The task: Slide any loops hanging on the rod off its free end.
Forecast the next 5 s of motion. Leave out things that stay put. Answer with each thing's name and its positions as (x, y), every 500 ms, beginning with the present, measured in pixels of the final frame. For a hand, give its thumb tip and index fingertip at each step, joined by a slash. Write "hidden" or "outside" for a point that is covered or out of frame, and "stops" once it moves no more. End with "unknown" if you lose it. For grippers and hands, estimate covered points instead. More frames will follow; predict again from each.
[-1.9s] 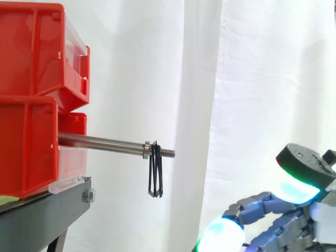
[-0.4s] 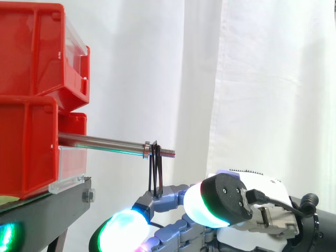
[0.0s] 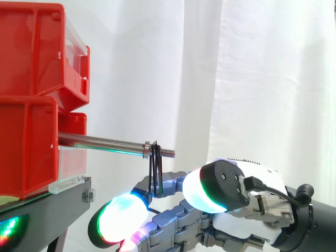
black rubber loop: (158, 170) (158, 170) (159, 170) (160, 169) (162, 169) (163, 167) (163, 160) (167, 162) (193, 152) (225, 140) (261, 139)
black rubber loop: (153, 171) (153, 171) (155, 171) (157, 171) (158, 169) (157, 168) (158, 162) (162, 164) (189, 155) (222, 142) (259, 146)
five-fingered robot hand: (188, 194)/(131, 212) (191, 181)/(135, 197) (188, 181)/(140, 197) (184, 183)/(146, 196) (175, 188)/(156, 198) (169, 188)/(159, 196) (170, 183)/(160, 190) (179, 183)/(169, 190) (208, 170)/(199, 177) (243, 153)/(235, 161) (286, 151)/(278, 159)

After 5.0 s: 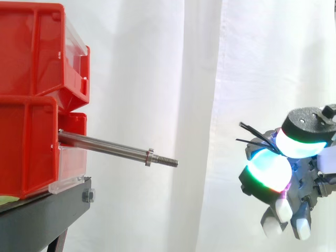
black rubber loop: (261, 139) (259, 127) (265, 114) (272, 101) (265, 107) (267, 100) (267, 92) (266, 83) (280, 46) (284, 47) (281, 45)
black rubber loop: (259, 146) (261, 134) (260, 128) (259, 122) (252, 118) (237, 179) hidden hidden hidden hidden hidden
five-fingered robot hand: (286, 151)/(278, 159) (288, 133)/(278, 141) (289, 124)/(278, 130) (291, 114)/(277, 120) (281, 106)/(272, 112) (281, 99)/(270, 106) (281, 92)/(268, 98) (280, 85)/(266, 90) (300, 39)/(288, 44) (305, 40)/(292, 46) (302, 39)/(289, 44)

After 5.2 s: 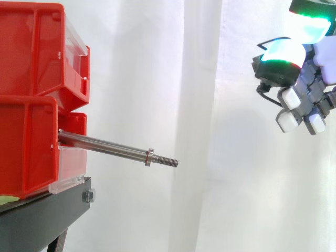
black rubber loop: (280, 45) (281, 39) (285, 33) (277, 40) (277, 41) (278, 46) stops
five-fingered robot hand: (301, 38)/(288, 43) (300, 33)/(286, 38) (300, 33)/(285, 38) (297, 32)/(285, 37) (297, 34)/(285, 40) (299, 41)/(287, 46) (300, 43)/(288, 48) stops

